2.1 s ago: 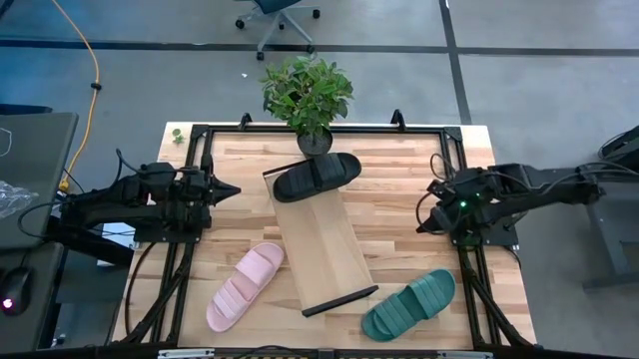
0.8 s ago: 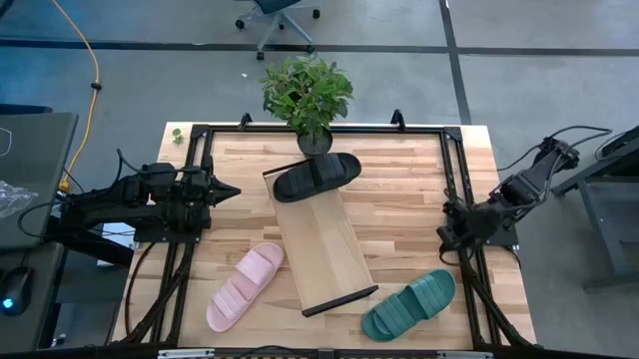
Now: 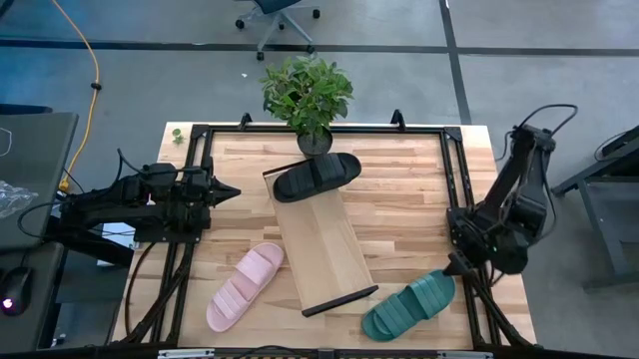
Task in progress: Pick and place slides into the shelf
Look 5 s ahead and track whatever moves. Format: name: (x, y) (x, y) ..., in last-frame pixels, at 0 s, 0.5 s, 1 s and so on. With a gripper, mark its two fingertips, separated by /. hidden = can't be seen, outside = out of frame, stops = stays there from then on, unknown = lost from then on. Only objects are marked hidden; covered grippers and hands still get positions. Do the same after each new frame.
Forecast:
robot's right gripper: (444, 273)/(449, 271) (441, 280)/(445, 278) (443, 285)/(446, 283) (444, 280)/(447, 277) (442, 286)/(445, 283) (436, 297)/(440, 294) (431, 302)/(434, 300) (431, 302)/(432, 302) (432, 301)/(432, 301) (433, 291)/(433, 291) (438, 286)/(438, 285)

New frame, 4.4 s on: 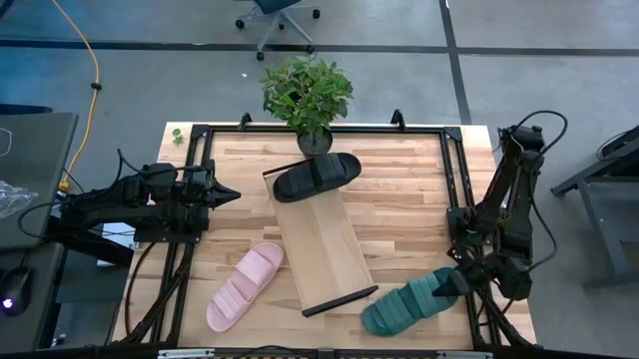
green slide sandal: (411, 301) (415, 297) (419, 293) (422, 288) (421, 283) (416, 251) (412, 237) (400, 245) (376, 249) (349, 246) (335, 252)
robot's right gripper: (433, 295)/(433, 295) (435, 285)/(435, 285) (448, 283)/(448, 283) (455, 272)/(455, 272) (460, 262)/(460, 262) (458, 240)/(458, 240) (454, 225)/(454, 225) (433, 241)/(433, 241) (406, 244)/(406, 244) (383, 239)/(383, 239) (360, 248)/(360, 248)

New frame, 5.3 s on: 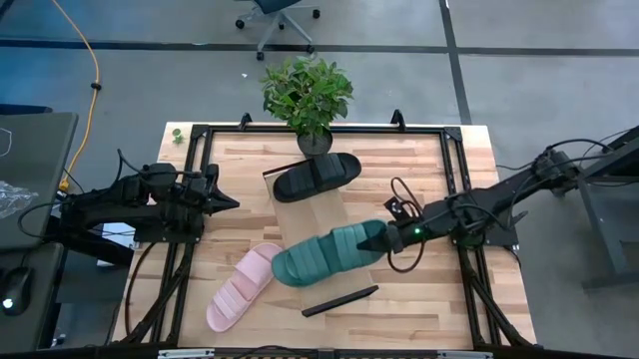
green slide sandal: (330, 253) (337, 257) (335, 271) stops
robot's right gripper: (358, 247)/(358, 247) (363, 251)/(363, 251) (359, 264)/(359, 264) (360, 264)/(360, 264) (357, 268)/(357, 268) (358, 267)/(358, 267) (359, 266)/(359, 266) (357, 264)/(359, 264) (357, 263)/(360, 263) (365, 254)/(368, 254) (373, 245)/(376, 245)

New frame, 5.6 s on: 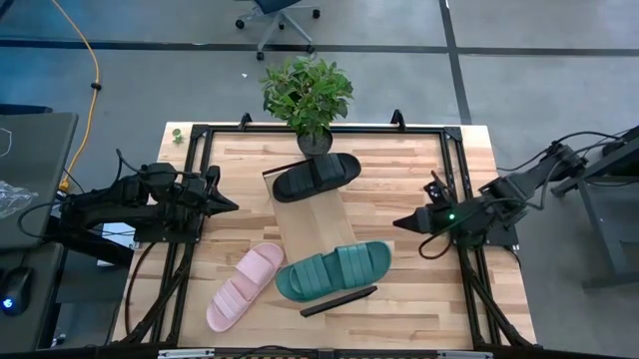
robot's left gripper: (239, 208)/(239, 208) (239, 208)/(239, 208) (233, 197)/(233, 197) (222, 193)/(222, 193) (227, 219)/(227, 219) (229, 251)/(229, 251) (229, 268)/(229, 268) (240, 276)/(240, 276) (235, 275)/(235, 275) (229, 276)/(229, 276) (234, 286)/(234, 286)
robot's right gripper: (393, 224)/(395, 223) (417, 221)/(417, 219) (435, 208)/(436, 206) (441, 201)/(442, 199) (441, 201)/(442, 199) (441, 200)/(442, 198) (441, 200)/(442, 198) (441, 203)/(442, 200) (442, 206)/(443, 203) (443, 208)/(443, 205) (444, 211)/(444, 208)

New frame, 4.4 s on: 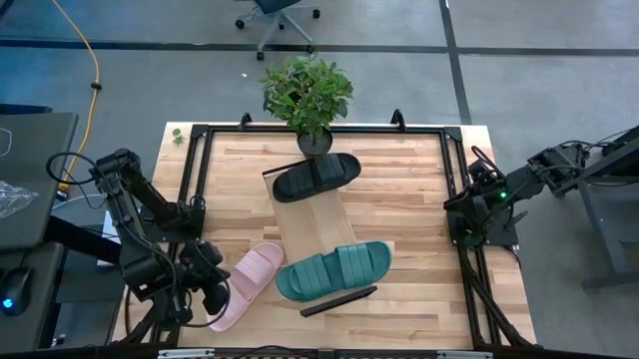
robot's left gripper: (230, 275)/(230, 275) (233, 285)/(233, 285) (232, 282)/(232, 282) (228, 277)/(228, 277) (237, 272)/(236, 273) (247, 275)/(244, 280) (249, 275)/(246, 280) (253, 268)/(251, 273) (252, 269)/(252, 270) (251, 270)/(251, 270) (244, 271)/(244, 272)
robot's right gripper: (443, 208)/(443, 205) (444, 211)/(444, 207) (443, 209)/(444, 206) (440, 194)/(441, 192) (438, 186)/(439, 184) stops

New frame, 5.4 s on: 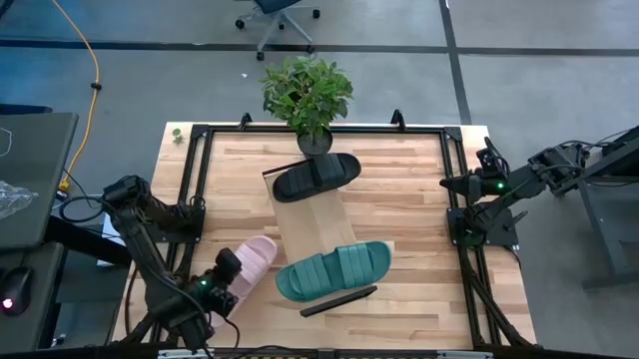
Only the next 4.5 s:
pink slide sandal: (241, 282) (235, 280) (230, 277) (225, 274) (219, 264) (227, 243) (241, 228) (260, 217) (277, 216) (289, 212)
robot's left gripper: (240, 269)/(240, 269) (233, 268)/(233, 268) (233, 271)/(233, 271) (225, 261)/(225, 261) (219, 253)/(219, 253) (230, 231)/(230, 231) (242, 217)/(241, 217) (260, 208)/(260, 208) (280, 208)/(280, 208) (293, 202)/(293, 202)

